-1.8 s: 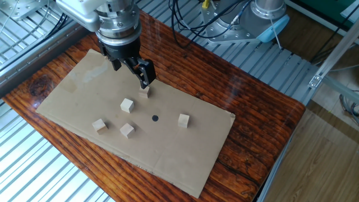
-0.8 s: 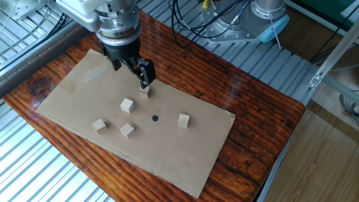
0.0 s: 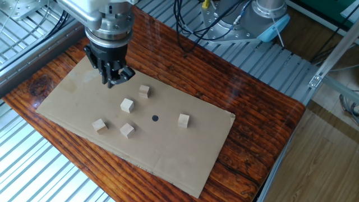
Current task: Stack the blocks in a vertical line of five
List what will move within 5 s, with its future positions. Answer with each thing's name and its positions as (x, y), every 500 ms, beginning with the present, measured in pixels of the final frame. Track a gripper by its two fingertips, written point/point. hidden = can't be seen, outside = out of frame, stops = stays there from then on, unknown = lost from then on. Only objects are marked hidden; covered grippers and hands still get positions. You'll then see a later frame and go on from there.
gripper: (108, 83)/(108, 83) (113, 81)/(113, 81) (132, 64)/(132, 64) (129, 68)/(129, 68) (126, 68)/(125, 68) (141, 74)/(133, 70) (142, 84)/(130, 80) (146, 83)/(130, 80) (150, 87)/(135, 84) (149, 92)/(131, 88) (142, 96)/(142, 96)

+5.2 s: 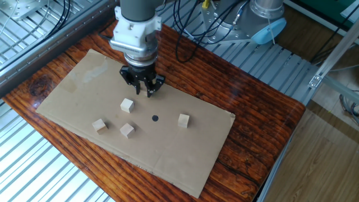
tan wooden cube: (144, 91) (138, 101) (131, 107) (122, 113) (119, 121) (121, 126) (122, 129) (123, 131) (125, 130) (130, 131) (131, 131)
gripper: (144, 95)/(144, 95) (139, 102)/(139, 102) (129, 110)/(129, 109) (120, 115)/(120, 115) (119, 122)/(119, 122) (121, 128)/(121, 128) (121, 132)/(121, 132) (125, 138)/(116, 130) (129, 142)/(115, 130) (139, 131)/(128, 123) (138, 126)/(133, 122)

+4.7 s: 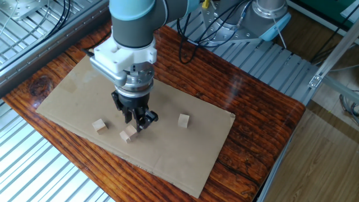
tan wooden cube: (131, 131) (131, 131) (131, 131) (130, 131) (129, 131) (127, 130) (123, 129) (120, 129) (119, 129) stops
pinkish wooden cube: (126, 136) (126, 136) (126, 136) (125, 136) (124, 135) (123, 135) (120, 134) stops
gripper: (139, 129)/(129, 121) (138, 125)/(136, 123) (142, 129)/(142, 128) (141, 133)/(140, 133) (138, 135)/(138, 134) (134, 135)/(134, 135) (127, 136)/(127, 136) (123, 136)/(123, 136) (126, 137)/(125, 136) (127, 135)/(127, 135) (129, 131)/(128, 131)

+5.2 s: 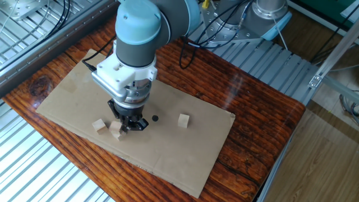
gripper: (126, 129)/(126, 129) (123, 135)/(123, 135) (114, 137)/(114, 137) (99, 136)/(98, 136) (116, 136)/(101, 126) (119, 133)/(96, 120) (118, 135)/(93, 119) (117, 135)/(94, 118) (116, 135)/(99, 120) (116, 134)/(107, 126) (115, 129)/(115, 129)

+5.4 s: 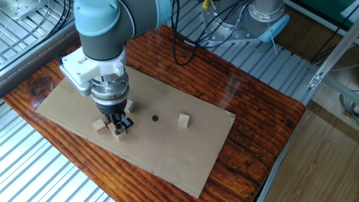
gripper: (116, 129)/(116, 129) (116, 130)/(115, 130) (116, 131)/(116, 131) (120, 134)/(114, 129) (123, 138)/(112, 127) (122, 137)/(111, 127) (122, 136)/(111, 126) (121, 135)/(112, 126) (122, 134)/(112, 125) (122, 133)/(111, 123) (125, 133)/(114, 123)

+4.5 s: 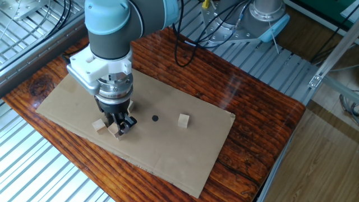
gripper: (122, 133)/(111, 123) (125, 133)/(114, 123) (133, 116)/(122, 109) (132, 109)/(118, 104) (130, 108)/(116, 105) (130, 107)/(118, 104) (131, 105)/(118, 102) (132, 103)/(119, 100) (135, 103)/(122, 99) (133, 105)/(126, 103) (129, 101)/(127, 100)

